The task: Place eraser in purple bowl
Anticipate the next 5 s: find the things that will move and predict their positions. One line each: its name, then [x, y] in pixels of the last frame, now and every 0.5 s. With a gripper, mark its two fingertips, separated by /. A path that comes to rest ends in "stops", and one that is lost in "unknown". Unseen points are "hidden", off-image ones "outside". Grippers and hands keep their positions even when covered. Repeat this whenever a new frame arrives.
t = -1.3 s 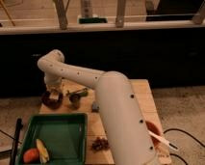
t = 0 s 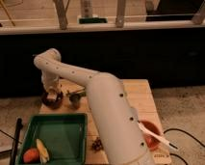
robot's right gripper: [56, 95]/[47, 93] [61, 95]/[41, 92] [61, 95]/[41, 92] [62, 95]/[41, 91] [62, 94]/[41, 90] [62, 94]/[41, 90] [62, 93]/[41, 89] [62, 92]/[41, 87] stops

